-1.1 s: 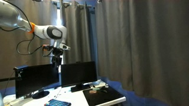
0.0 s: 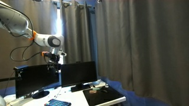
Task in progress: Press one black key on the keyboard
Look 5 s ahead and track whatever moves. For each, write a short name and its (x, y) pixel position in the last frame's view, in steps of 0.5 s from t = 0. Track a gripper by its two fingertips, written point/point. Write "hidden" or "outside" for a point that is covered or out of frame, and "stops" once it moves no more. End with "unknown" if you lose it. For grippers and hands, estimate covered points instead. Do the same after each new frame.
gripper: (56, 75)/(50, 73) (54, 83)/(47, 81) (54, 82)/(47, 80) (55, 84)/(48, 82) (57, 89)/(50, 86) (57, 90)/(51, 88) (58, 93)/(51, 91) (58, 96)/(53, 94) (57, 97)/(56, 97) (58, 97)/(58, 97) (58, 99)/(58, 98)

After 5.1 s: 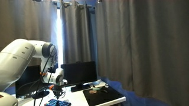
gripper: (58, 99)/(58, 99) (58, 99)/(58, 99) (58, 99)/(58, 99) (58, 99)/(58, 99) (59, 99)/(59, 99) (59, 98)/(59, 98) (60, 96)/(57, 95) (61, 91)/(55, 90) (62, 88)/(55, 87) (60, 84)/(53, 83) (58, 81)/(51, 80)

